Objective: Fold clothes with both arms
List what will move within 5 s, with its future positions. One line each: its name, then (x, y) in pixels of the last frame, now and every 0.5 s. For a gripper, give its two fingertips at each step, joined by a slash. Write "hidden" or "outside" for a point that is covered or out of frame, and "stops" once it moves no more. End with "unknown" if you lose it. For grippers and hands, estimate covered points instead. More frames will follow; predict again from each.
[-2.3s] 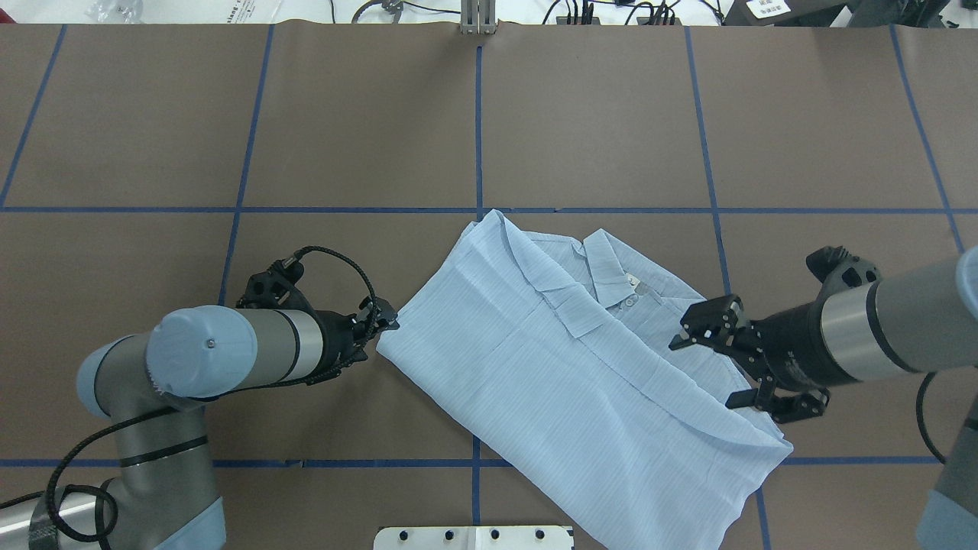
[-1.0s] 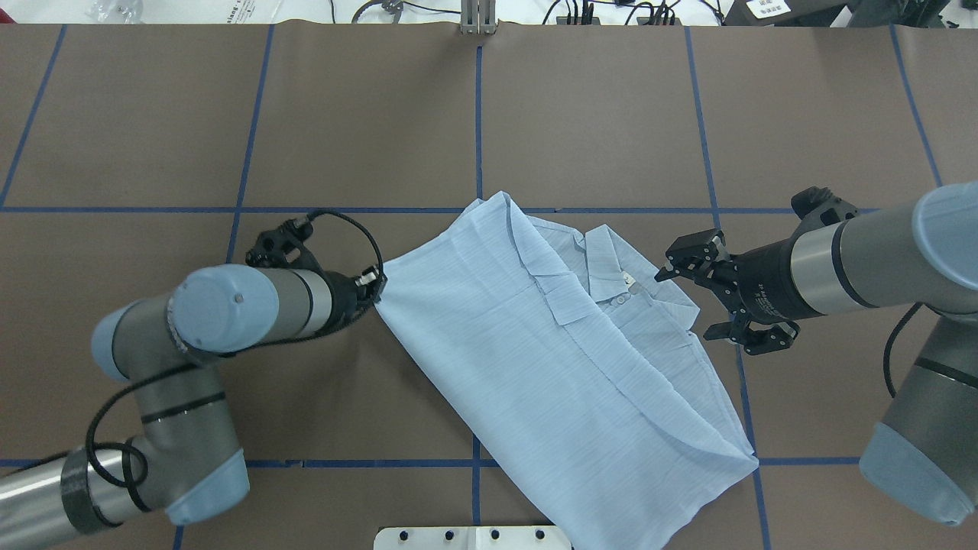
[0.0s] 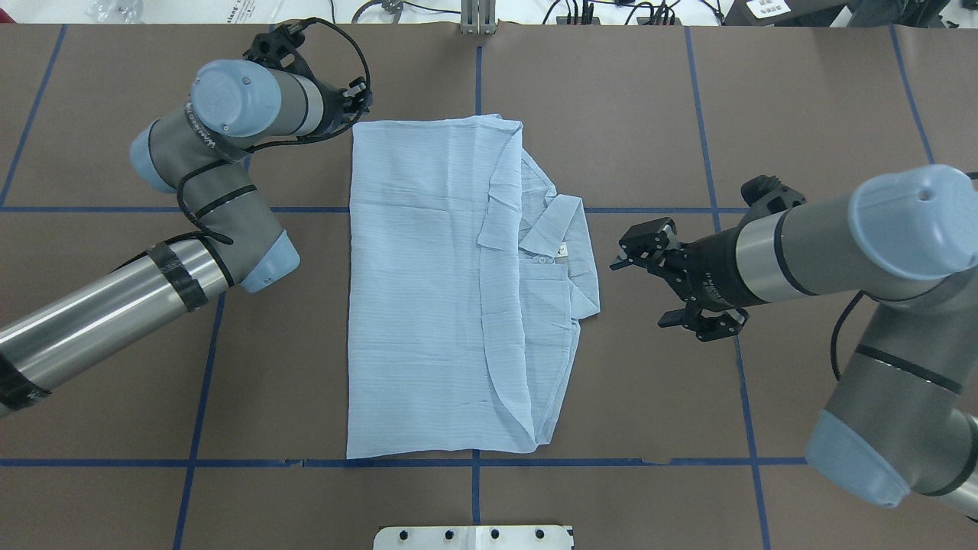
robot's left gripper: (348, 122)/(363, 112) (288, 160)/(315, 143) (241, 180)/(271, 167) (233, 183)/(264, 170) stops
robot's right gripper: (615, 269)/(660, 320) (543, 328)/(597, 358) (506, 380)/(566, 375) (501, 421)/(556, 397) (512, 414)/(565, 387) (556, 394)/(608, 367) (609, 405)/(663, 378) (572, 396)/(633, 391) (532, 391)/(580, 431) (518, 391)/(552, 440) (517, 405)/(550, 452)

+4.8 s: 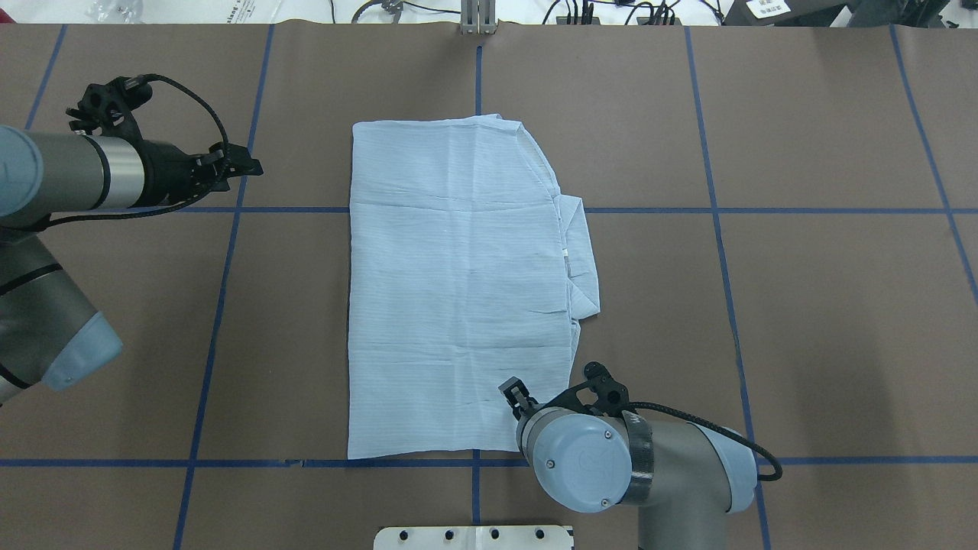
robot's left gripper: (228, 182)/(259, 168) (229, 182)/(260, 167) (230, 182)/(261, 167) (268, 235)/(296, 213) (326, 367)/(354, 343) (343, 439)/(372, 418) (354, 469)/(380, 451) (358, 475)/(379, 460) (366, 472)/(373, 467) (394, 459)/(395, 459) (389, 396)/(389, 396)
robot's right gripper: (516, 401)/(550, 449) (521, 415)/(544, 447) (531, 430)/(532, 431) (542, 434)/(543, 435) (545, 441)/(545, 441) (544, 442)/(545, 443) (543, 443)/(544, 444) (542, 443)/(543, 444) (542, 442)/(543, 443) (540, 438)/(541, 439) (556, 402)/(557, 403)

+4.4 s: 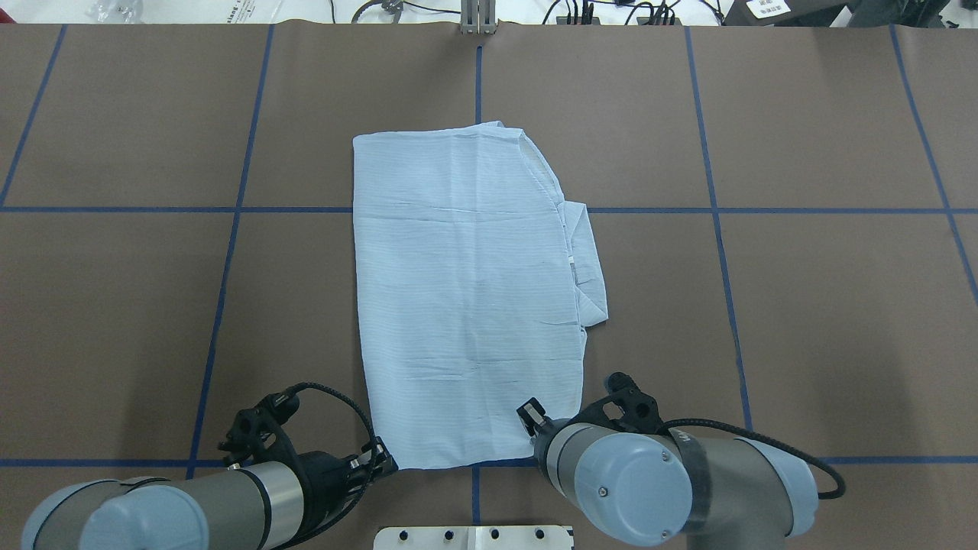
light blue shirt: (472, 296) (468, 276) (465, 256) (470, 245) (467, 237) (461, 231) stops
robot's left gripper: (389, 462)/(389, 462) (394, 417)/(395, 417) (380, 275)/(380, 274) (360, 187)/(360, 187) (360, 152)/(360, 152) (318, 123)/(336, 105) (289, 118)/(329, 87) (222, 134)/(271, 125) (55, 129)/(109, 141) outside outside
robot's right gripper: (540, 439)/(541, 440) (556, 417)/(557, 419) (549, 302)/(549, 303) (533, 192)/(534, 193) (530, 156)/(531, 157) (527, 84)/(552, 108) (565, 53)/(609, 87) (712, 68)/(767, 80) (915, 91)/(972, 93) outside outside

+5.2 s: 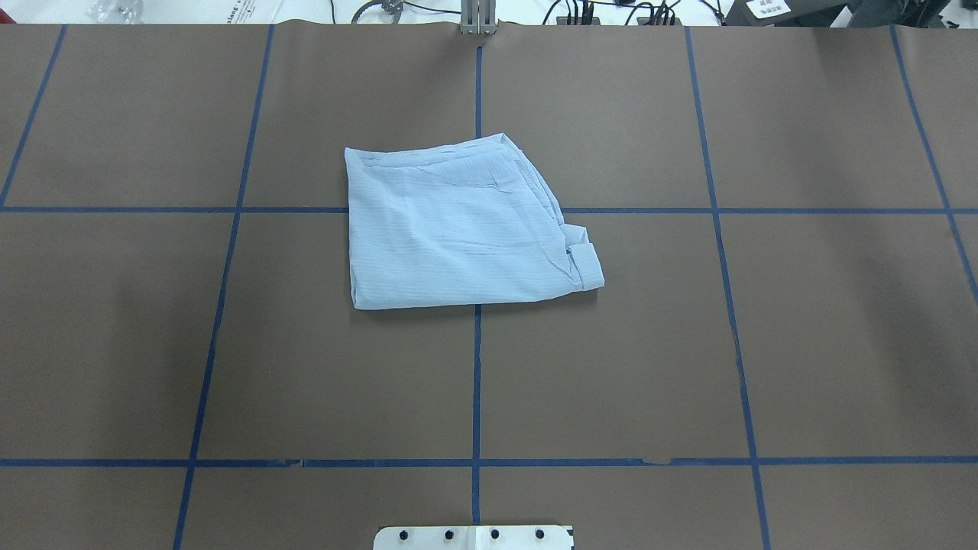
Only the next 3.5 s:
robot's right gripper: outside (976, 148)/outside (959, 151)/outside (954, 148)/outside stops

